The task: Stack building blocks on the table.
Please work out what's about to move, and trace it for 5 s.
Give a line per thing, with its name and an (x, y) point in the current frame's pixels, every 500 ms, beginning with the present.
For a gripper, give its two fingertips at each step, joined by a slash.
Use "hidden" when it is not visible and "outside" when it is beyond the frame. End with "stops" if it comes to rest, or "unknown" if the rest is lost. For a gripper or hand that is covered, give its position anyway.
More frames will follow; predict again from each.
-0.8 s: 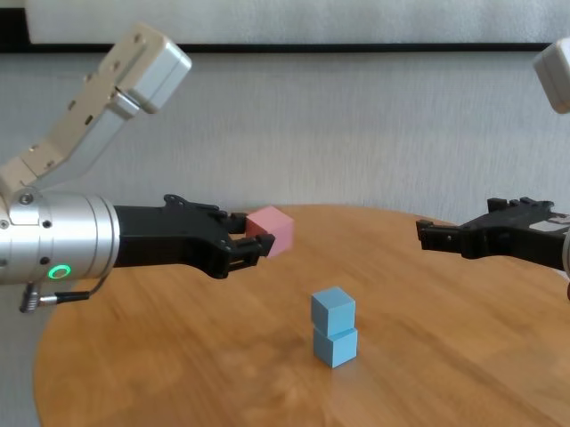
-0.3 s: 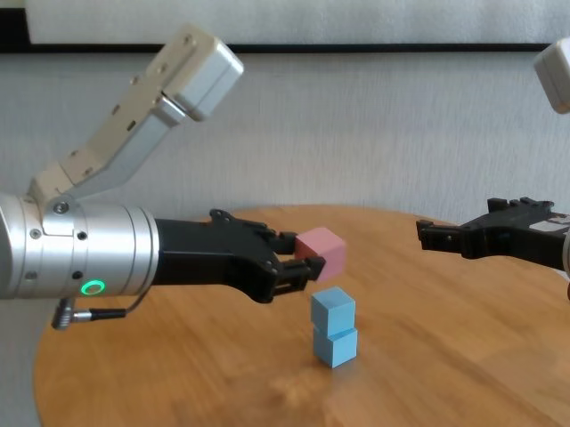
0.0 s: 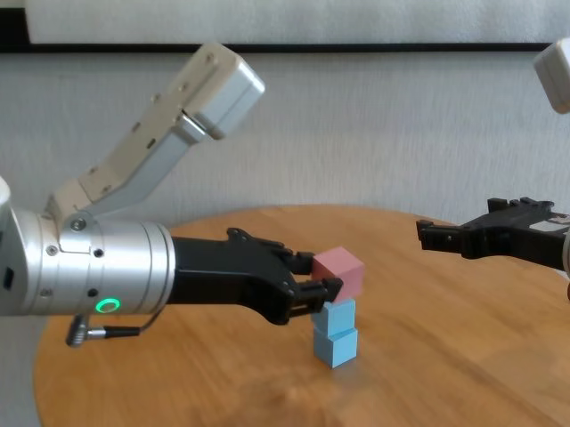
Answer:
pink cube: (338, 275) (349, 280) (342, 275) (337, 253) (334, 256) (337, 270) (342, 275) (348, 276) (349, 278) (346, 281) (342, 284)
robot's left gripper: (311, 255)/(330, 274) (321, 263)/(340, 282) (316, 251)/(335, 267) (311, 236)/(330, 251) (309, 247)/(328, 261) (311, 256)/(330, 271) (317, 262)/(336, 276) (322, 263)/(341, 278) (322, 265)/(342, 279) (319, 268)/(339, 283) (318, 271)/(337, 285)

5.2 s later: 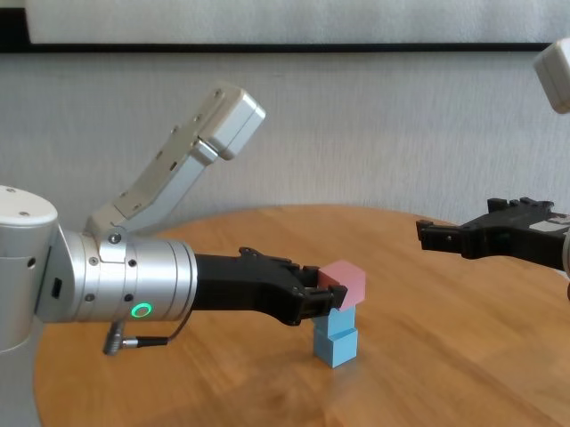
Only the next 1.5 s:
robot's left gripper: (317, 272)/(337, 286) (316, 273)/(335, 287) (311, 268)/(337, 287) (298, 236)/(341, 265)

